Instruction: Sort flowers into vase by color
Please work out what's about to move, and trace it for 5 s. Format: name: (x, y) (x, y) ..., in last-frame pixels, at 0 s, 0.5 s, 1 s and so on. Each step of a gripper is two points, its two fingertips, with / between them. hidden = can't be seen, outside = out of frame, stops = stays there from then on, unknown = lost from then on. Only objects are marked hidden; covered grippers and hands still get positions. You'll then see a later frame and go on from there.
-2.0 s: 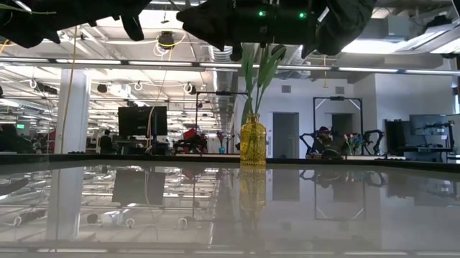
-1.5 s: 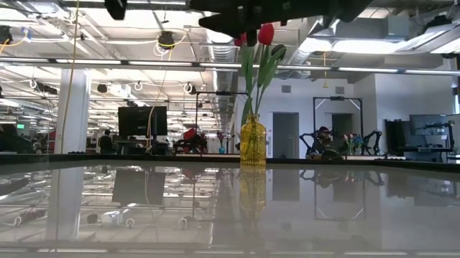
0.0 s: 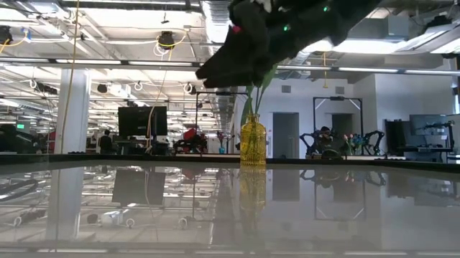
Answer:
robot's left gripper: outside outside outside outside outside outside outside outside outside outside (136, 7)/(135, 3)
robot's right gripper: (198, 74)/(206, 83) (195, 74)/(203, 83) (193, 68)/(201, 78) (188, 57)/(197, 69) (185, 44)/(193, 59) (180, 34)/(189, 50) (180, 34)/(188, 48) (197, 17)/(202, 31) (221, 37)/(223, 47) (227, 52)/(228, 58) (256, 48)/(256, 53)

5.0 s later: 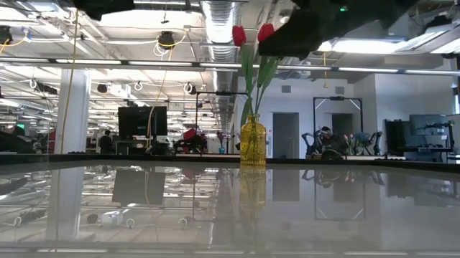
robot's left gripper: (136, 7)/(135, 3) (124, 24)/(123, 20) (121, 36)/(120, 30) (120, 39)/(118, 31) (125, 54)/(122, 46) (122, 62)/(119, 55) (123, 75)/(119, 70) (123, 79)/(119, 75) stops
robot's right gripper: (256, 48)/(256, 53) (301, 39)/(300, 44) (322, 46)/(320, 51) (344, 73)/(344, 74) (356, 81)/(356, 81) (353, 86)/(353, 86) stops

